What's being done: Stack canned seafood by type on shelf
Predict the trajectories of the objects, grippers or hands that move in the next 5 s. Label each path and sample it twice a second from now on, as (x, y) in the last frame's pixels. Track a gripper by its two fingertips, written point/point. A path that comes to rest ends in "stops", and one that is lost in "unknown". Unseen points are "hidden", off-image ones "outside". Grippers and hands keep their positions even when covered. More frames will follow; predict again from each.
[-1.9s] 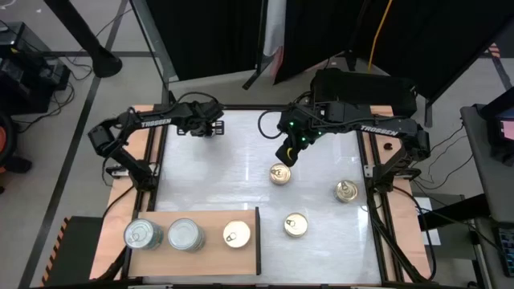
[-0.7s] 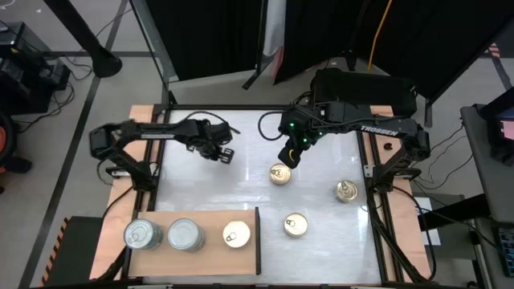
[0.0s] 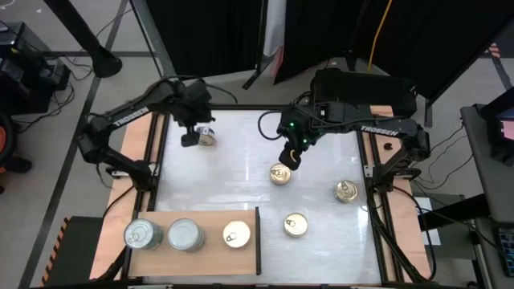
gold-lid can with white label: (206, 136) (206, 136) (206, 137) (206, 138) (208, 136) (209, 134) (211, 131) (205, 189) (226, 226) (235, 229) (235, 230)
robot's left gripper: (196, 122)/(198, 139) (204, 122)/(201, 139) (207, 123)/(206, 139) (205, 124)/(204, 140) (203, 132)/(202, 144) (201, 131)/(202, 139) (210, 130)/(213, 138) (208, 189)/(204, 195) (228, 226)/(222, 232) (235, 229)/(230, 235) (233, 231)/(229, 238)
robot's right gripper: (283, 154)/(283, 154) (280, 162)/(280, 162) (281, 171)/(281, 171) (281, 174)/(281, 174) (279, 174)/(279, 174) (283, 176)/(283, 176) (293, 160)/(293, 160) (294, 168)/(294, 168) (294, 181)/(294, 181) (312, 186)/(312, 186) (320, 174)/(320, 174)

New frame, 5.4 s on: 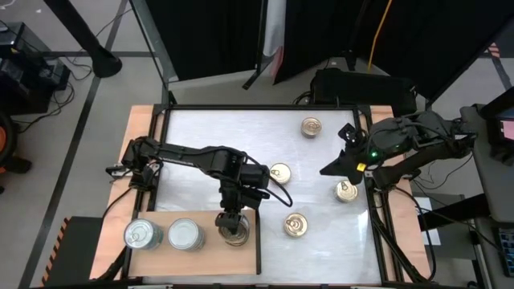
robot's left gripper: (236, 226)/(233, 235) (237, 225)/(234, 235) (239, 223)/(236, 236) (232, 223)/(231, 236) (228, 216)/(227, 230) (231, 212)/(232, 223) (251, 156)/(253, 163) (248, 148)/(251, 155) (248, 145)/(251, 152) (246, 140)/(248, 147) (245, 138)/(248, 144)
robot's right gripper: (320, 174)/(320, 174) (321, 174)/(321, 174) (321, 174)/(321, 174) (321, 175)/(321, 175) (321, 175)/(321, 175) (334, 169)/(334, 169) (338, 184)/(338, 184) (336, 185)/(336, 185) (337, 186)/(337, 186) (326, 188)/(326, 188) (321, 186)/(321, 186)

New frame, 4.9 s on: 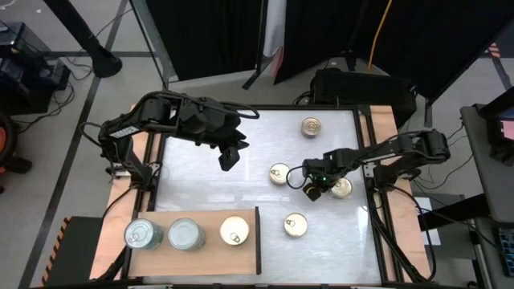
gold-lid can with blue label: (341, 189) (341, 188) (339, 187) (340, 187) (340, 188) (340, 189) hidden hidden (316, 185) (293, 195) (268, 208)
robot's left gripper: (245, 138)/(248, 144) (245, 138)/(248, 144) (245, 138)/(248, 144) (244, 138)/(247, 145) (244, 136)/(247, 142) (243, 136)/(247, 141) (243, 135)/(247, 140) (243, 134)/(247, 140) (243, 134)/(247, 140) (238, 152)/(241, 157) (224, 157)/(227, 162)
robot's right gripper: (320, 189)/(320, 189) (331, 183)/(331, 183) (324, 186)/(324, 186) (320, 179)/(321, 179) (336, 182)/(334, 176) (347, 194)/(337, 180) (347, 194)/(336, 182) (341, 193)/(335, 186) (329, 192)/(324, 183) (295, 198)/(290, 185) (262, 240)/(255, 225)

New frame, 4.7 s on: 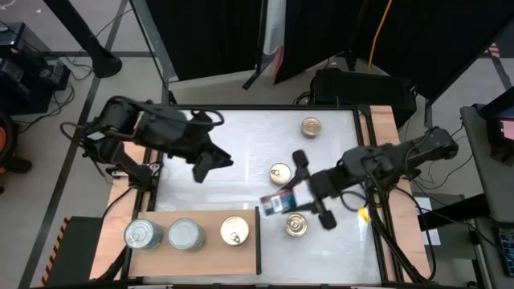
gold-lid can with blue label: (278, 202) (261, 211) (245, 221) (231, 228) stops
robot's left gripper: (232, 157)/(234, 163) (220, 156)/(222, 161) (211, 168)/(212, 172) (208, 173)/(209, 179) (206, 176)/(207, 181) (205, 177)/(206, 183) (214, 165)/(217, 172) (226, 179)/(229, 186) (228, 170)/(232, 177) stops
robot's right gripper: (283, 211)/(277, 196) (245, 246)/(240, 232) (234, 245)/(227, 237) (233, 241)/(226, 233) (233, 248)/(223, 232) (240, 214)/(242, 190) (297, 177)/(300, 165) (305, 166)/(305, 165) (313, 124)/(313, 124) (317, 132)/(317, 132) (317, 134)/(317, 134)

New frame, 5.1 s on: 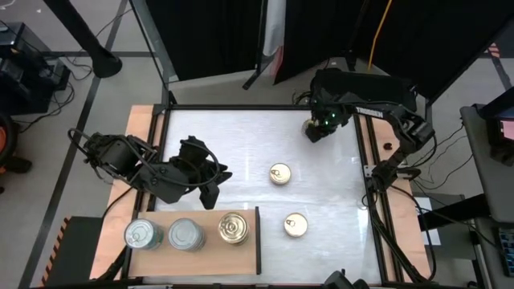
gold-lid can with blue label: (312, 128) (316, 131) (318, 133) (317, 133) (316, 133) (315, 133) (315, 132) (304, 144) (287, 168) (261, 212) (234, 225)
robot's left gripper: (228, 168)/(232, 174) (225, 171)/(229, 177) (225, 163)/(229, 169) (226, 165)/(230, 171) (226, 165)/(230, 171) (226, 166)/(230, 172) (225, 167)/(230, 173) (226, 164)/(230, 171) (226, 171)/(229, 179) (221, 183)/(223, 191) (212, 177)/(214, 184)
robot's right gripper: (319, 137)/(319, 137) (332, 154)/(332, 154) (324, 133)/(326, 127) (321, 140)/(316, 126) (320, 135)/(313, 121) (315, 136)/(310, 122) (317, 137)/(315, 129) (306, 145)/(307, 140) (285, 159)/(284, 157) (262, 211)/(263, 208) (226, 223)/(228, 221)

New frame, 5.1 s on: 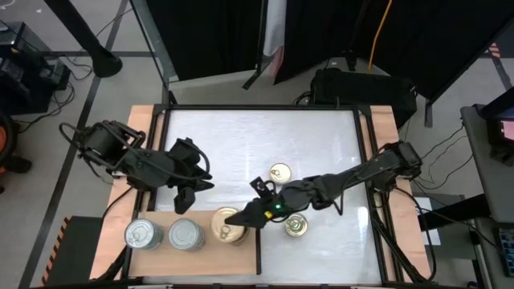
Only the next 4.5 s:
robot's left gripper: (212, 178)/(214, 186) (208, 191)/(209, 199) (210, 200)/(212, 209) (219, 209)/(221, 218) (219, 206)/(221, 215) (218, 203)/(220, 212) (217, 200)/(219, 209) (217, 198)/(220, 206) (217, 202)/(220, 211) (225, 186)/(229, 193)
robot's right gripper: (226, 223)/(228, 221) (229, 225)/(232, 222) (229, 225)/(233, 219) (229, 227)/(232, 215) (232, 231)/(232, 214) (229, 227)/(230, 205) (230, 224)/(229, 202) (231, 227)/(230, 204) (263, 188)/(269, 171) (288, 174)/(291, 168)

